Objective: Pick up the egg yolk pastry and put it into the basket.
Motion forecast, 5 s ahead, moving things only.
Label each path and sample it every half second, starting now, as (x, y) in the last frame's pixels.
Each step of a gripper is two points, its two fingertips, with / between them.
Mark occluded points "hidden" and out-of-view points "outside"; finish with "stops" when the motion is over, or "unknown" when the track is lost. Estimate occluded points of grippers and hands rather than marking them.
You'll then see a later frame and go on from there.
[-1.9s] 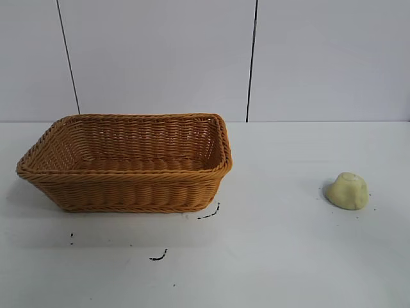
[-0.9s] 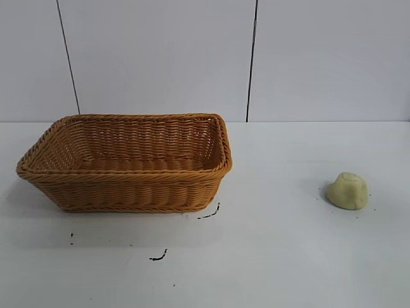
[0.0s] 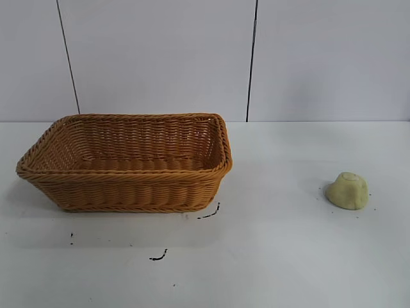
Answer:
pale yellow egg yolk pastry: (347, 191) (347, 191) (347, 191) (347, 191) (347, 191) (347, 191) (349, 191) (349, 189) (357, 144) (350, 87) (292, 58)
robot's right gripper: outside (376, 121)/outside (343, 150)/(382, 151) (325, 194)/(362, 196) (326, 193)/(360, 194) (327, 192)/(359, 194) (337, 195)/(356, 196) (340, 194)/(351, 194) (344, 163)/(355, 164) (352, 86)/(363, 86) (282, 62)/(291, 62)

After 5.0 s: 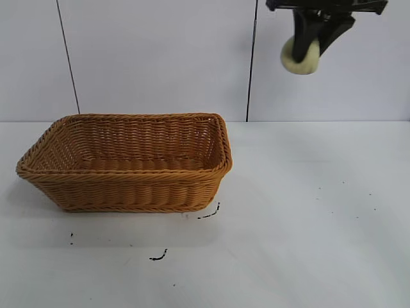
pale yellow egg yolk pastry: (300, 55) (198, 86) (153, 149) (144, 167) stops
robot's right gripper: (289, 61)/(299, 61) (185, 86)/(195, 85) (136, 156)/(145, 153) (127, 171)/(158, 161) (156, 105)/(190, 97) (262, 94)/(294, 90) (313, 95)/(347, 95) (344, 75)/(383, 75) outside outside outside

